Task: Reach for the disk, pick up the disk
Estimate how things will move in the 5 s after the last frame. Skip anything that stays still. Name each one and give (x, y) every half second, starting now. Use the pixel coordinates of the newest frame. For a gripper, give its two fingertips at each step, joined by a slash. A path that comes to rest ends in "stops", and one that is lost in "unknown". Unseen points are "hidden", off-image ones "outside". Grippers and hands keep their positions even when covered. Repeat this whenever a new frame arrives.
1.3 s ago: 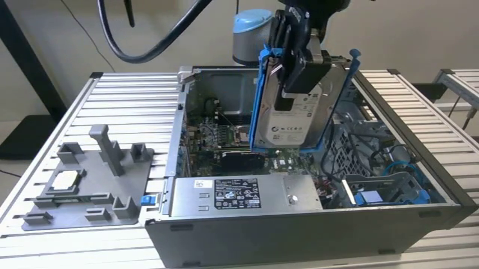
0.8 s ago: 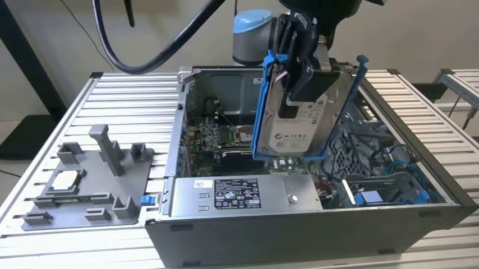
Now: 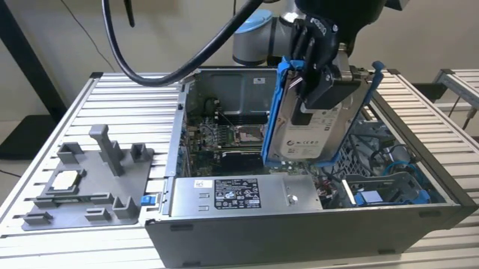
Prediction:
hard drive in blue caddy: (317, 116) (329, 118) (341, 121) (352, 123) (364, 126) (374, 130) (384, 133) (395, 137) (403, 141) (408, 145) (412, 146)
gripper: (297, 117)/(297, 117) (306, 119)/(306, 119) (314, 122)/(314, 122) (328, 123)/(328, 123) (340, 126)/(340, 126) (350, 130)/(350, 130) (361, 134)/(361, 134) (373, 138)/(373, 138) (382, 143)/(382, 143) (385, 146)/(385, 146) (389, 148)/(389, 148)

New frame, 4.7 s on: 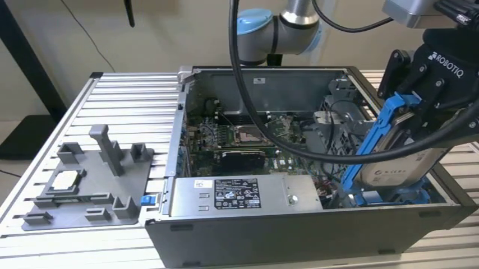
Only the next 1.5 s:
hard drive in blue caddy: (409, 146) (413, 146) (417, 146) (421, 146)
gripper: (387, 147)/(387, 147) (391, 148)/(391, 148) (394, 147)/(394, 147) (398, 145)/(398, 145)

